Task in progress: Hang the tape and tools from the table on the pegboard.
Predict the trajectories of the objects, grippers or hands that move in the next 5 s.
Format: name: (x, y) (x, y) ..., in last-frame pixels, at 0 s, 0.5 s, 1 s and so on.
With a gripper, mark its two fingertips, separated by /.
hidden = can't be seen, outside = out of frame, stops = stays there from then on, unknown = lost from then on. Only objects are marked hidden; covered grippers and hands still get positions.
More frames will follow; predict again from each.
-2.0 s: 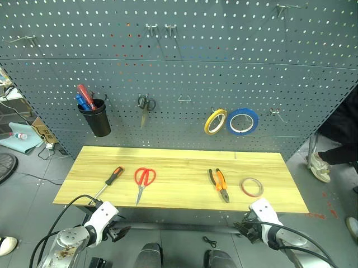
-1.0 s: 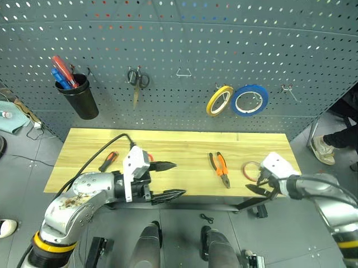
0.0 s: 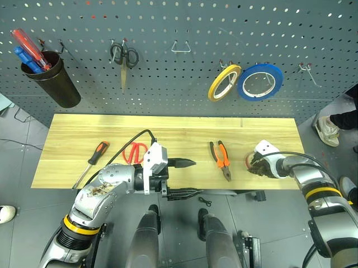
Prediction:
red tape roll: (257, 161) (292, 141) (306, 83) (289, 80) (279, 79) (300, 87) (299, 85) (300, 85) (299, 83) (307, 89) (305, 88)
orange and black pliers: (222, 160) (223, 160) (216, 158) (218, 159) (213, 157) (223, 161) (223, 161) (223, 161) (201, 125) (199, 3) (196, 7)
red-handled scissors: (134, 160) (136, 159) (128, 163) (131, 162) (127, 163) (136, 160) stops
black and orange screwdriver: (92, 163) (94, 162) (87, 169) (90, 167) (87, 169) (95, 163) stops
left gripper: (196, 163)/(204, 190) (213, 145)/(222, 173) (229, 119)/(242, 140) (229, 109)/(244, 129) (171, 167)/(179, 187) (151, 171)/(163, 188) (151, 170)/(163, 186) (152, 169)/(164, 186) (145, 143)/(159, 156) (133, 75)/(142, 72) (136, 76)/(145, 74)
right gripper: (248, 170)/(251, 164) (289, 154)/(293, 150) (301, 96)/(306, 93) (274, 108)/(302, 99) (222, 160)/(233, 148) (209, 159)/(219, 146) (211, 159)/(219, 148) (215, 162)/(220, 155) (194, 130)/(202, 123) (187, 7)/(204, 11) (186, 12)/(201, 19)

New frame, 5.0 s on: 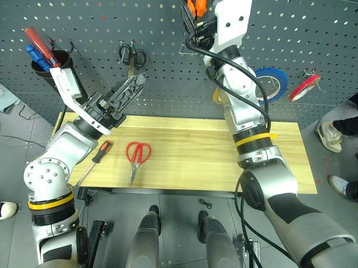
red tape roll: (305, 88) (306, 88) (307, 89) (307, 89) (307, 88) (302, 82) (303, 82) (308, 84) (307, 84) (307, 84) (311, 84)
orange and black pliers: (196, 7) (194, 31) (194, 37) (194, 35) (193, 33) (183, 30) (185, 30) (190, 31) (191, 31) (189, 31) (194, 27)
red-handled scissors: (137, 159) (138, 159) (138, 159) (138, 159) (138, 158) (138, 157) (139, 140) (116, 66) (127, 76) (128, 61) (134, 60)
left gripper: (136, 76)/(145, 74) (135, 82)/(144, 81) (132, 102)/(143, 103) (118, 155)/(141, 160) (123, 169)/(143, 173) (131, 166)/(136, 167) (131, 150)/(136, 151) (109, 88)/(116, 90) (121, 96)/(127, 98) (111, 101)/(142, 112) (83, 144)/(108, 149)
right gripper: (186, 12)/(201, 19) (182, 40)/(206, 33) (183, 68)/(210, 51) (185, 145)/(196, 122) (190, 159)/(197, 135) (192, 156)/(200, 132) (187, 140)/(199, 112) (181, 51)/(204, 21) (179, 54)/(200, 27) (187, 86)/(204, 57) (159, 152)/(169, 124)

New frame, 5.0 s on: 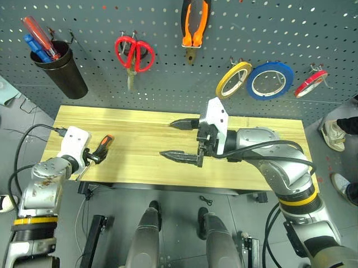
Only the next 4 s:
red tape roll: (311, 84) (318, 76) (318, 74) (316, 83) (311, 96) hidden (306, 95) (297, 102) (285, 110)
orange and black pliers: (194, 27) (193, 17) (190, 14) (196, 24) (202, 38) (200, 40) (199, 41) (197, 54) (193, 69)
red-handled scissors: (134, 60) (129, 50) (126, 49) (133, 55) (143, 66) (142, 68) (143, 68) (146, 79) (147, 92)
black and orange screwdriver: (96, 156) (92, 154) (101, 160) hidden hidden hidden (77, 53) (85, 64) (94, 77)
left gripper: (83, 144)/(108, 149) (94, 139)/(112, 145) (107, 144)/(117, 149) outside outside (52, 0)/(63, 0) (46, 4)/(73, 0) (87, 76)/(115, 76) (138, 167)/(162, 171)
right gripper: (159, 152)/(169, 124) (162, 147)/(173, 119) (167, 139)/(180, 113) (174, 82)/(193, 63) (174, 11)/(200, 0) (176, 11)/(201, 0) (177, 38)/(201, 14) (204, 100)/(226, 86) (236, 164)/(255, 163)

